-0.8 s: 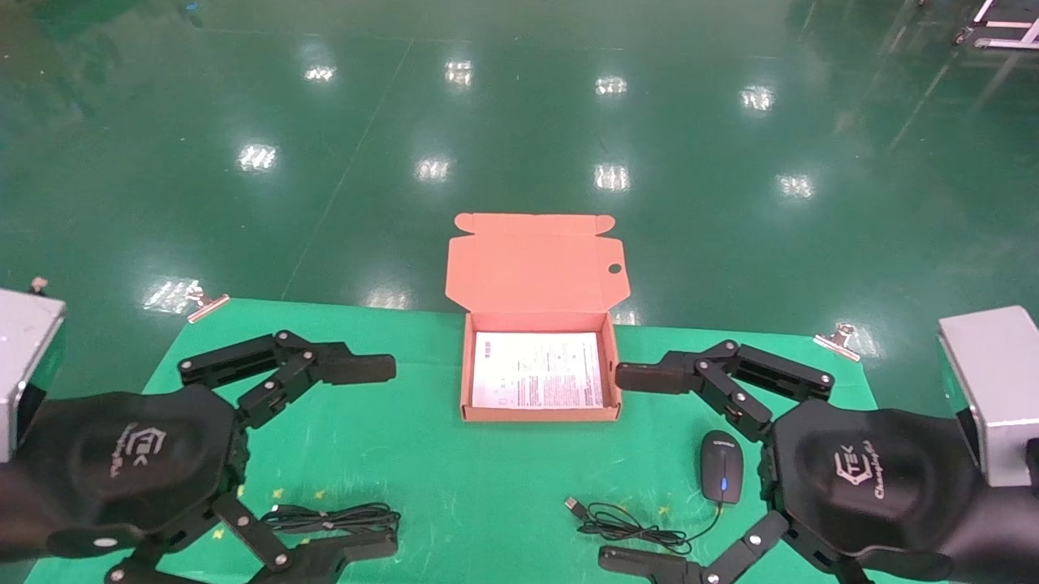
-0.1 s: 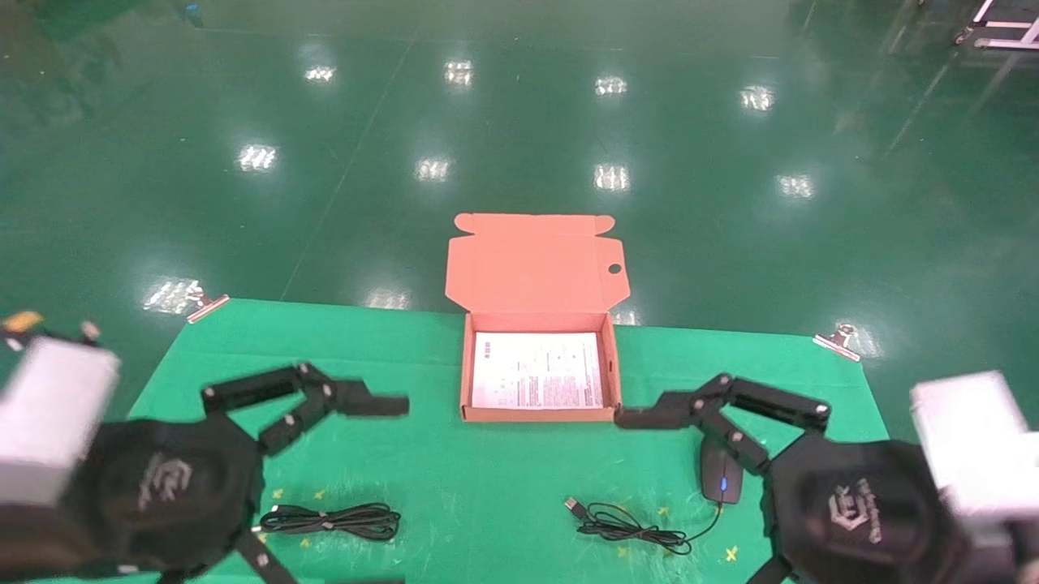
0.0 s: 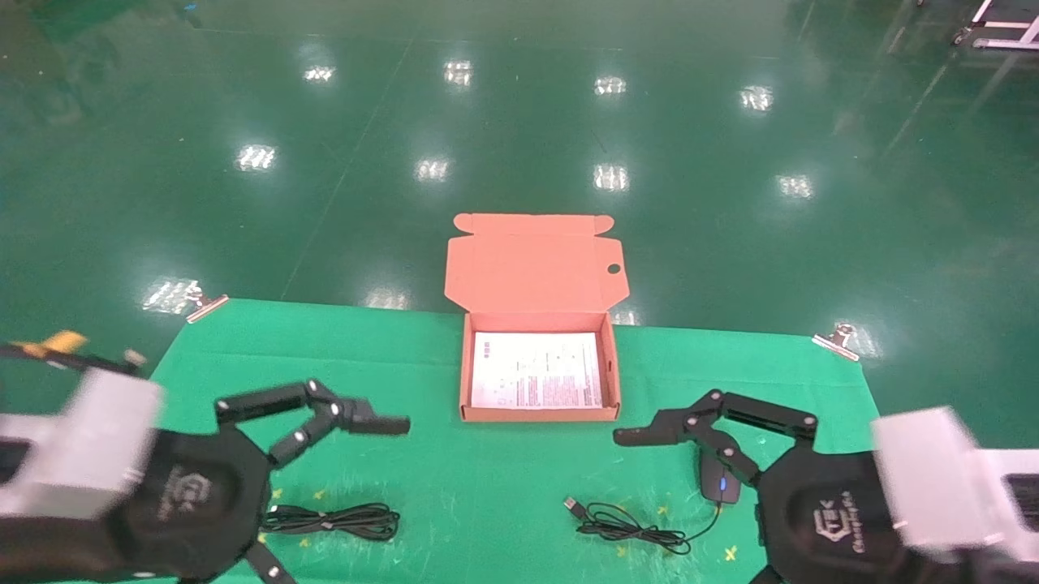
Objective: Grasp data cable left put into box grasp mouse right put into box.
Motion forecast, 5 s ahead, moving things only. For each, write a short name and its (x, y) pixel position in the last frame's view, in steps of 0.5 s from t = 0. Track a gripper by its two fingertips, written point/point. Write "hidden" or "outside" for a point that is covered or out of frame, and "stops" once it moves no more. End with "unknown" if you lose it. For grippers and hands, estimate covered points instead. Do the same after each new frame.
black coiled data cable: (330, 521) (330, 521) (330, 521) (330, 521) (330, 521) (330, 521) (330, 521) (331, 517) (331, 511) (357, 421) (388, 312)
black wired mouse: (721, 467) (721, 467) (721, 467) (721, 467) (721, 467) (721, 467) (721, 467) (721, 467) (721, 467) (666, 394) (597, 303)
robot's left gripper: (390, 582)/(401, 452) (356, 578)/(380, 482) (322, 567)/(351, 492) (315, 563)/(331, 492) (318, 554)/(323, 489) (315, 551)/(315, 489) (315, 548)/(315, 491) (319, 538)/(319, 502) (321, 527)/(321, 514) (333, 476)/(333, 468) (375, 336)/(375, 328)
robot's right gripper: outside/(629, 462) outside/(645, 505) (724, 582)/(682, 505) outside/(680, 514) outside/(666, 519) (677, 578)/(656, 511) (674, 574)/(655, 514) (668, 563)/(656, 525) (662, 550)/(658, 537) (667, 499)/(666, 495) (667, 281)/(667, 277)

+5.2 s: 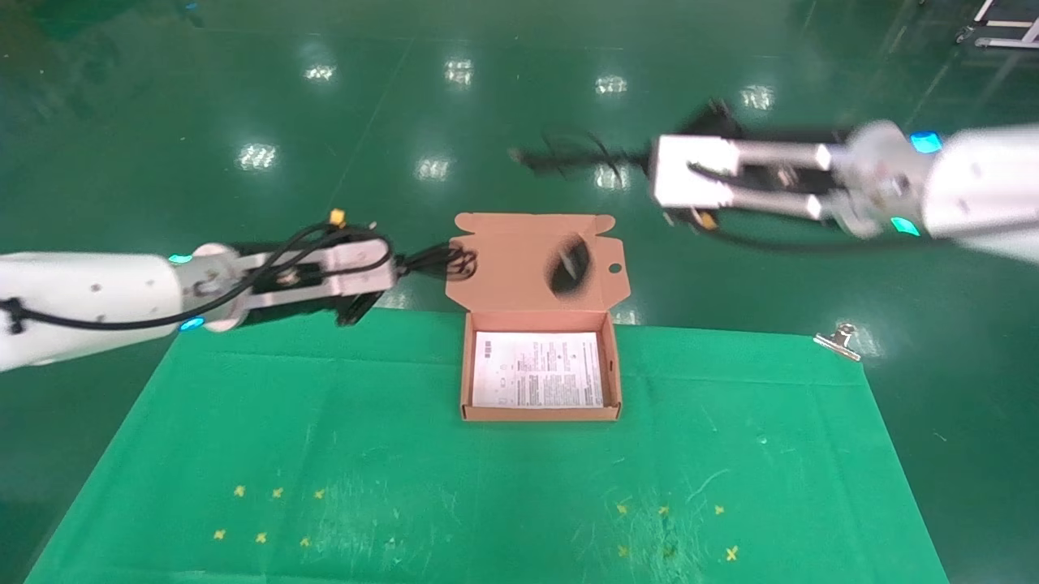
black coiled data cable: (401, 268) (369, 245) (338, 228) (317, 231) (297, 235) (299, 243) (409, 287) (524, 330) (549, 351) (538, 357) (531, 360)
black wired mouse: (570, 266) (555, 276) (542, 290) (535, 324) (529, 357) (525, 378) (531, 384) (529, 384) (526, 385) (517, 387) (511, 388)
robot's left gripper: (391, 282)/(390, 274) (386, 217)/(384, 209) (319, 241)/(317, 233) (273, 251)/(271, 243) (272, 251)/(270, 244) (295, 262)/(293, 254) (405, 300)/(404, 293) (508, 336)/(508, 329) (529, 352)/(529, 344) (522, 332)/(522, 314) (510, 285)/(502, 245)
robot's right gripper: (637, 191)/(637, 187) (584, 111)/(584, 107) (562, 183)/(562, 180) (539, 246)/(539, 243) (562, 316)/(563, 313) (565, 334)/(566, 330) (604, 304)/(608, 288) (669, 278)/(682, 234) (686, 292)/(703, 228) (684, 273)/(704, 205) (686, 242)/(702, 169)

